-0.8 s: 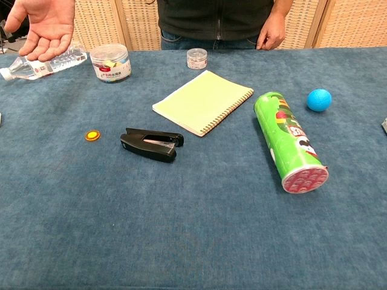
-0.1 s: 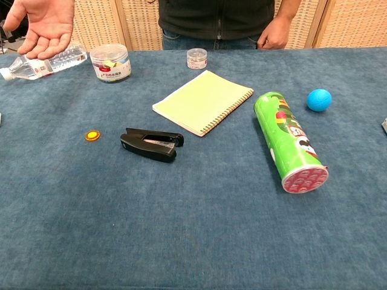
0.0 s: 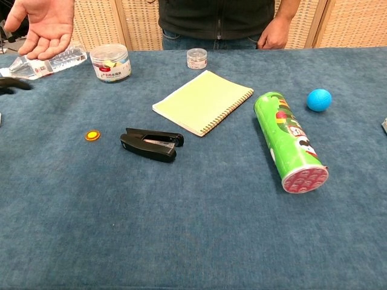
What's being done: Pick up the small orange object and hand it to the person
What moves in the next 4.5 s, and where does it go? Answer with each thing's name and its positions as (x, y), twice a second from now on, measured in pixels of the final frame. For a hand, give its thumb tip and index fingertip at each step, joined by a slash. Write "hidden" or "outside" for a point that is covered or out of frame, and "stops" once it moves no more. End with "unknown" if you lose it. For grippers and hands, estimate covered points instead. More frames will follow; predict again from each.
small orange disc with yellow centre: (93, 135) (93, 135) (93, 135) (93, 135) (90, 136) (95, 134) (99, 105) (57, 43) (2, 27) (27, 42)
white and black robot hand: (0, 112)/(32, 88) (52, 127)/(75, 106) (94, 139)/(108, 121) (91, 142)/(104, 126) (89, 143)/(98, 131) (93, 141)/(102, 130) (96, 114)/(108, 101) (56, 54)/(65, 37) (4, 37)/(10, 22) (21, 43)/(1, 11)
human hand on the left: (8, 31)/(21, 53) (9, 33)/(21, 53) (9, 35)/(20, 55) (6, 37)/(18, 58) (4, 36)/(16, 58) (4, 36)/(16, 57) (4, 36)/(16, 58) (4, 36)/(16, 59) (5, 37)/(8, 53) (3, 37)/(9, 51)

